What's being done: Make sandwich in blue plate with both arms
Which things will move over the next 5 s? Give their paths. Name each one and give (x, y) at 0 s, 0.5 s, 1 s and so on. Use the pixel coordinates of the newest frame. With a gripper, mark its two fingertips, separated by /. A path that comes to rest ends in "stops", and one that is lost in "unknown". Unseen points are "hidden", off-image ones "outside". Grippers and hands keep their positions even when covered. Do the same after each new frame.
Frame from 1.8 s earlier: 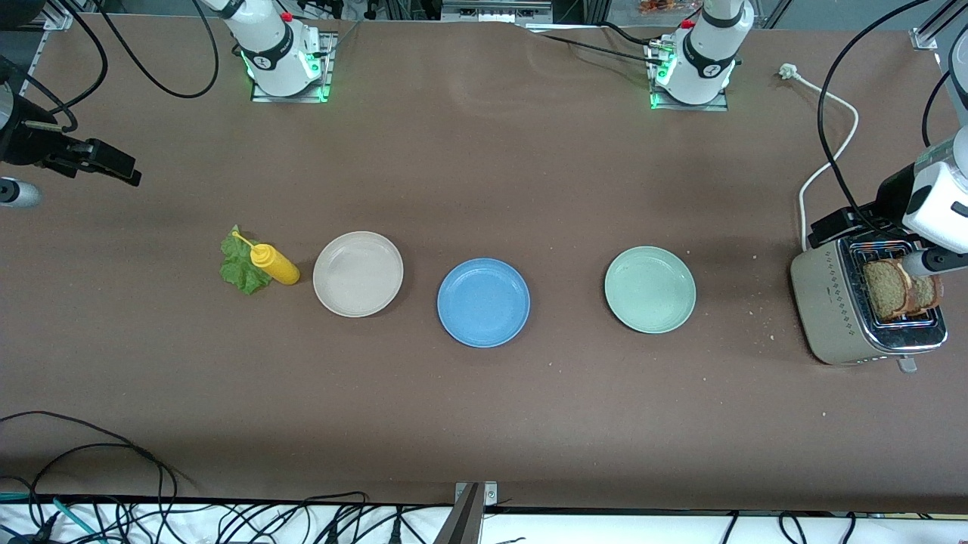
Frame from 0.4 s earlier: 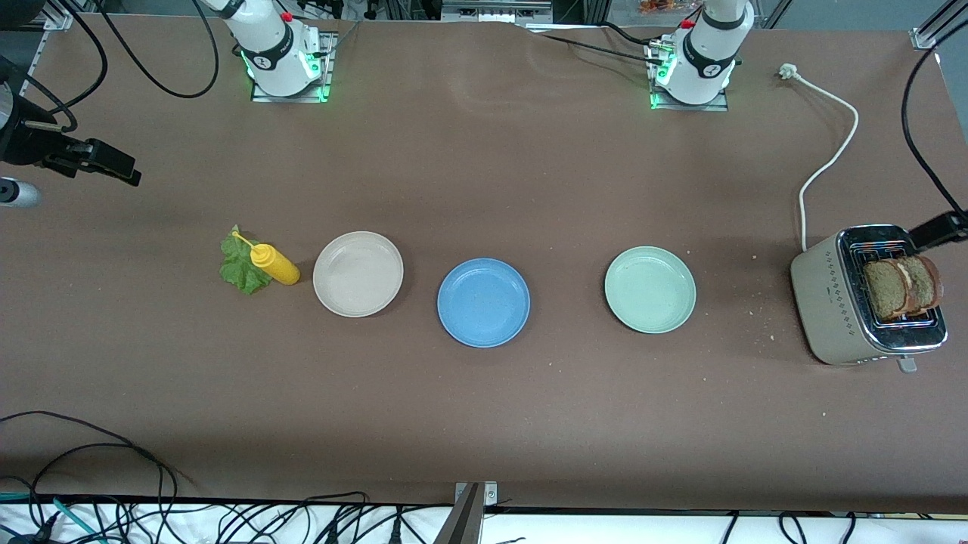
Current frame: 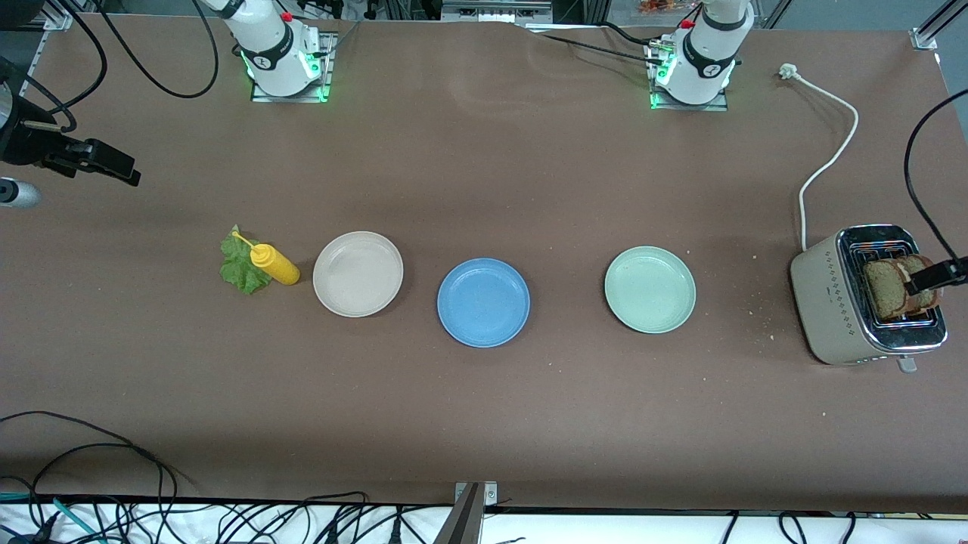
robot's left gripper: (911, 285)/(966, 275) (889, 298)/(936, 287) (879, 299)/(925, 289) (875, 274)/(929, 269) (858, 242)/(918, 239) (854, 238)/(913, 235) (855, 238)/(914, 235) (858, 238)/(917, 234) (889, 262)/(945, 254) (889, 288)/(942, 280) (875, 294)/(923, 285)

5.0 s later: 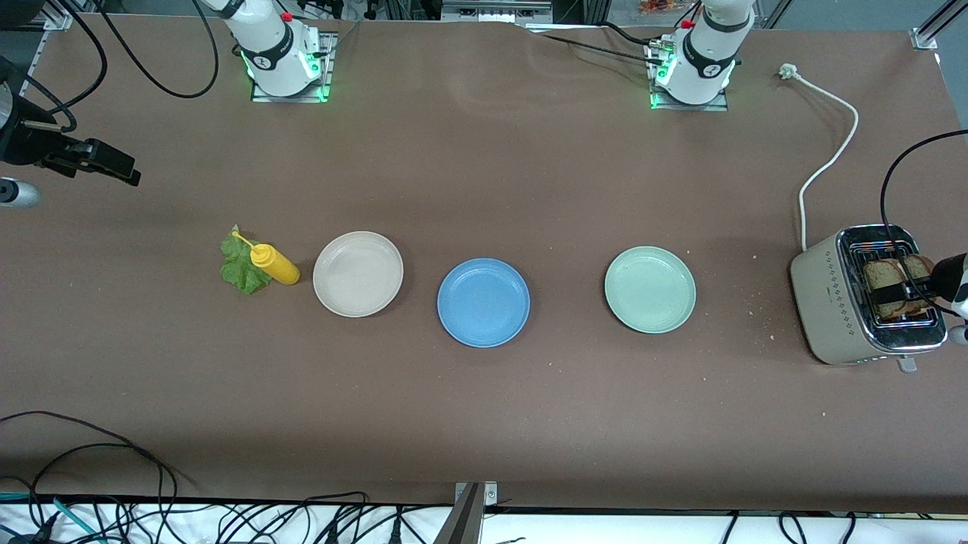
bread slice: (877, 290) (876, 290) (877, 290) (893, 279) (865, 262) (739, 264) (601, 289) (508, 299) (483, 296) (479, 295) (475, 297)
robot's left gripper: (876, 294)/(924, 286) (879, 292)/(906, 286) (884, 290)/(891, 288) (911, 277)/(918, 276) (899, 254)/(906, 253) (746, 254)/(751, 252) (604, 285)/(608, 282) (509, 296)/(513, 293) (488, 286)/(492, 284) stops

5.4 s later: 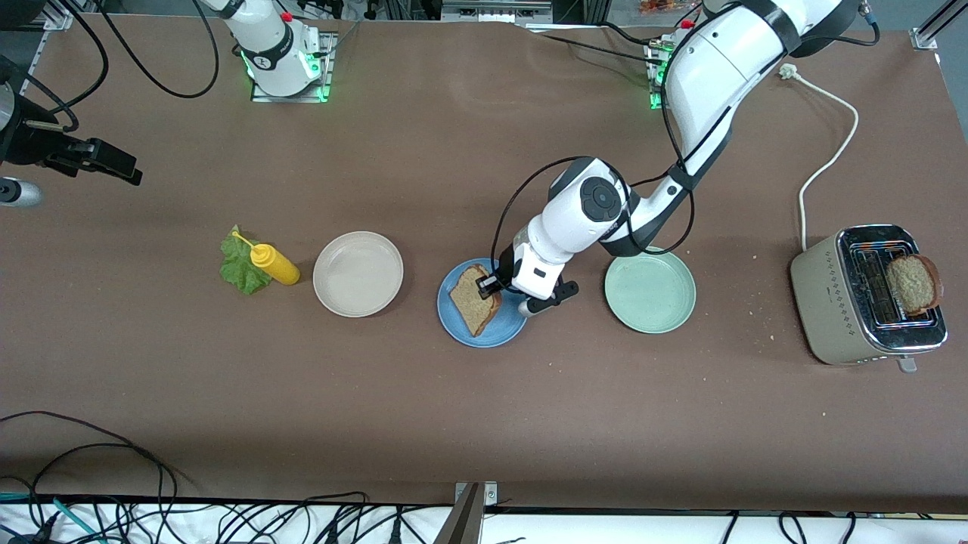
robot's left gripper: (481, 292)/(485, 290) (480, 289)/(483, 287) (478, 291)/(483, 289) (474, 298)/(502, 288) (486, 294)/(522, 284) (504, 294)/(541, 281) (589, 314)/(629, 294) (727, 321)/(772, 302) (836, 309)/(888, 295) (838, 276)/(888, 264) (823, 248)/(875, 238)
robot's right gripper: (78, 172)/(136, 179) (78, 172)/(136, 179) (78, 172)/(136, 179) (78, 172)/(136, 179) (78, 172)/(136, 179) (78, 172)/(136, 179) (78, 172)/(136, 179) (80, 172)/(138, 179) (95, 172)/(153, 177) (112, 179)/(169, 183) (151, 222)/(199, 224)

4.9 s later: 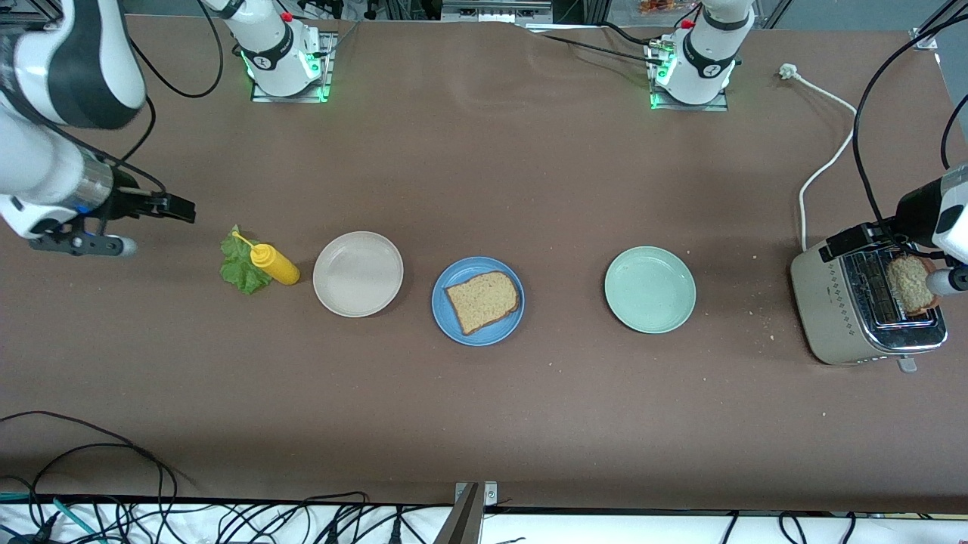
green lettuce leaf: (244, 263) (244, 263) (244, 263) (241, 267) (235, 278) (229, 288) (225, 295) (225, 295) (225, 295) (215, 295) (200, 289)
robot's left gripper: (824, 251)/(876, 240) (817, 239)/(870, 229) (820, 232)/(874, 222) (819, 228)/(874, 218) stops
robot's right gripper: (137, 212)/(188, 216) (169, 237)/(212, 234) (196, 247)/(235, 243) (212, 243)/(245, 241) (223, 247)/(235, 245) (187, 262)/(195, 261) (155, 250)/(163, 249) (175, 288)/(205, 281) (189, 292)/(226, 284) (202, 292)/(216, 289) (179, 284)/(185, 283)

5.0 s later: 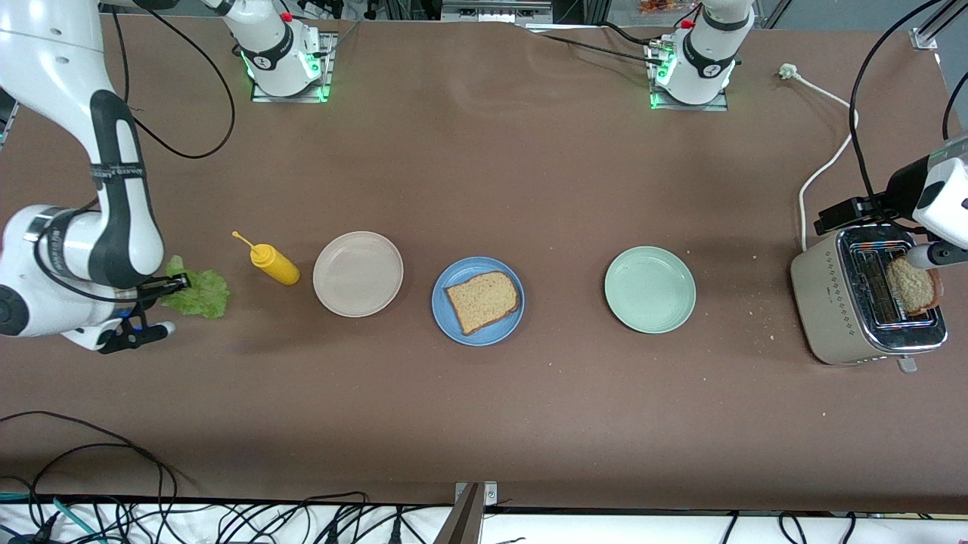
green lettuce leaf: (195, 290) (259, 276) (324, 262) (382, 262) (432, 283) (479, 302) stops
robot's left gripper: (819, 224)/(873, 214) (818, 224)/(873, 214) (819, 224)/(873, 214) (818, 223)/(873, 214) (820, 223)/(874, 214) (820, 223)/(874, 214) (820, 224)/(874, 214) (864, 223)/(922, 211) (956, 239)/outside (937, 284)/outside (921, 287)/(963, 272)
robot's right gripper: (183, 286)/(188, 284) (144, 269)/(150, 267) (247, 259)/(252, 256) (375, 257)/(379, 255) (437, 279)/(441, 277) (461, 297)/(470, 293) (445, 316)/(480, 298) (392, 314)/(428, 292) (271, 268)/(313, 244) (155, 238)/(200, 212) (145, 253)/(175, 217)

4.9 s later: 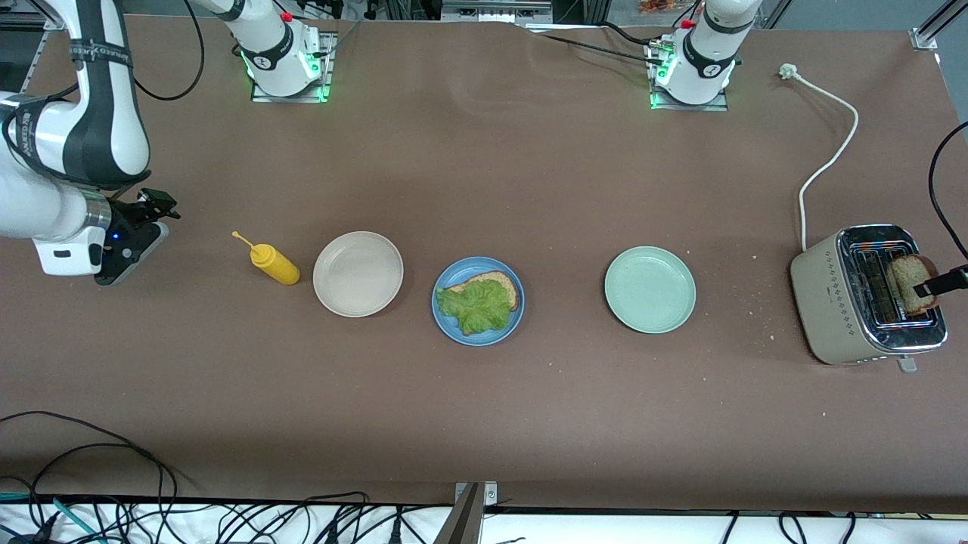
bread slice: (906, 286) (906, 286) (905, 285) (909, 281) (924, 267) (893, 249) (752, 249) (625, 268) (537, 275) (518, 284) (617, 290)
yellow mustard bottle: (272, 261) (272, 261) (272, 261) (272, 261) (272, 261) (272, 261) (272, 261) (272, 265) (259, 272) (271, 281) (336, 282)
robot's left gripper: (922, 287)/(964, 273) (912, 287)/(951, 273) (914, 283)/(928, 279) (921, 278)/(927, 276) (958, 254)/(963, 253) (914, 238)/(918, 237) (771, 240)/(774, 238) (636, 263)/(640, 261) (544, 269)/(547, 267) (527, 278)/(530, 275) (644, 288)/(646, 285)
robot's right gripper: (138, 249)/(173, 216) (159, 268)/(178, 229) (195, 285)/(207, 246) (224, 288)/(232, 248) (245, 278)/(250, 239) (264, 286)/(268, 248) (280, 285)/(283, 247) (286, 280)/(287, 261) (275, 281)/(274, 269) (282, 282)/(282, 280) (322, 282)/(322, 279)

